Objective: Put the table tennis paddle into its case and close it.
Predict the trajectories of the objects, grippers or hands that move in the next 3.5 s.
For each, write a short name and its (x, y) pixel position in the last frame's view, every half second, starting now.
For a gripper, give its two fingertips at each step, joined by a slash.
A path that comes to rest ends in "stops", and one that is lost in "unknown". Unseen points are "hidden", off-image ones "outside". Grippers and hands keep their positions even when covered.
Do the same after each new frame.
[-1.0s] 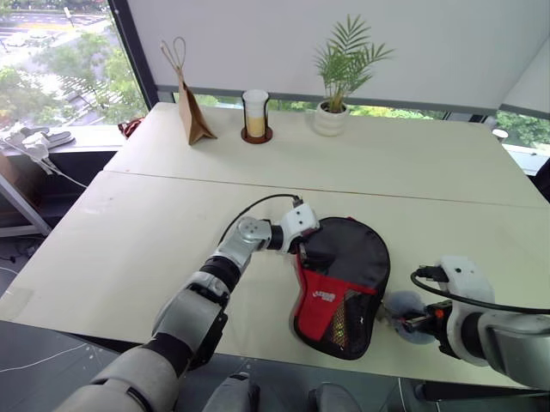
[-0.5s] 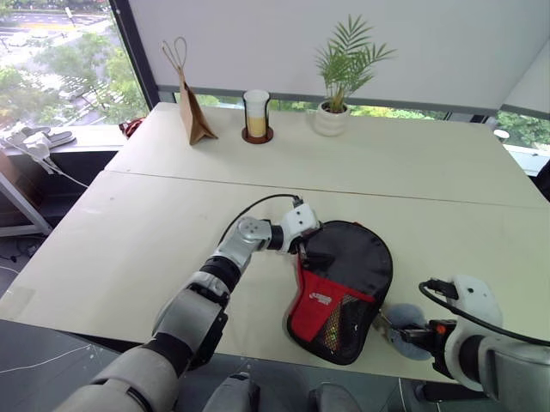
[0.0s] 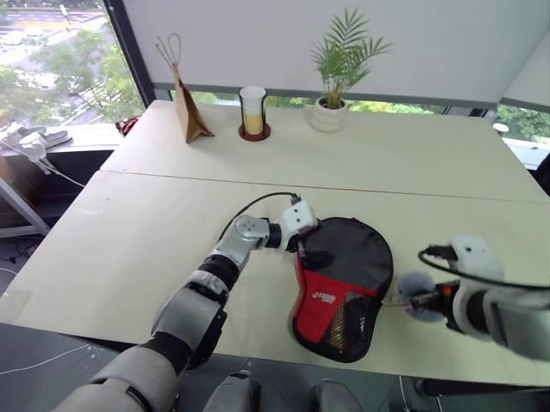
red and black paddle case: (344, 288) (351, 272) (356, 269) (361, 272) (362, 273) (362, 273) (362, 274) (355, 270)
blue-grey plush keychain: (421, 297) (405, 250) (407, 244) (422, 271) (431, 294) (439, 315) (445, 331) (450, 323)
left gripper: (331, 262)/(333, 256) (337, 248)/(340, 244) (356, 274)/(360, 270) (360, 277)/(364, 272) (360, 276)/(363, 272) (360, 277)/(363, 272) (360, 277)/(363, 273) (349, 269)/(354, 265)
right gripper: (403, 306)/(403, 301) (387, 253)/(387, 249) (390, 245)/(389, 242) (404, 277)/(403, 273) (413, 303)/(412, 298) (421, 325)/(420, 320) (427, 343)/(425, 338) (428, 270)/(452, 241)

